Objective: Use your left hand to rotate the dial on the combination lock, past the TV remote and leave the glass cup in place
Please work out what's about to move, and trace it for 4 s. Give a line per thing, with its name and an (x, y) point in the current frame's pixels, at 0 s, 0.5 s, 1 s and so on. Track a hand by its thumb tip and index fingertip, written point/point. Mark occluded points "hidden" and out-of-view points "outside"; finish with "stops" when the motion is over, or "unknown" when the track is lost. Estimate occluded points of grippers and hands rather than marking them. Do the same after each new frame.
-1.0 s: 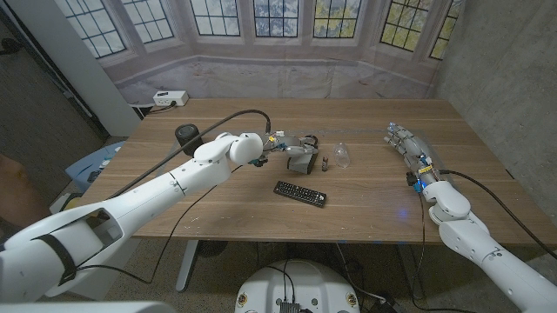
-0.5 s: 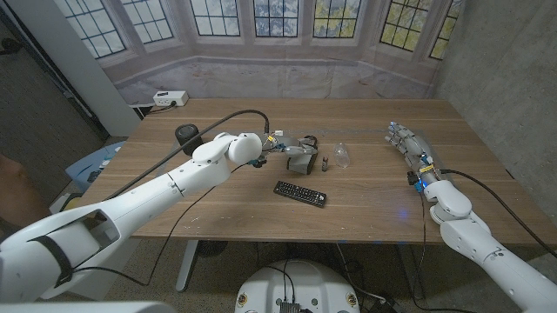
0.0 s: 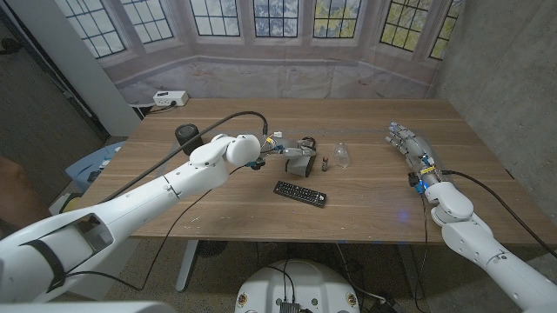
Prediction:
left robot hand: (315, 153)/(312, 143) (313, 152)/(310, 143) (312, 151)/(308, 140) (312, 148)/(306, 136) (310, 146)/(305, 133) (308, 144)/(305, 131) (305, 140)/(304, 128) (303, 135)/(303, 125) (303, 132)/(303, 123)
right robot hand: (386, 138)/(389, 128) (385, 137)/(388, 127) (383, 136)/(386, 126) (381, 135)/(383, 125) (379, 133)/(382, 123) (377, 132)/(380, 122) stops

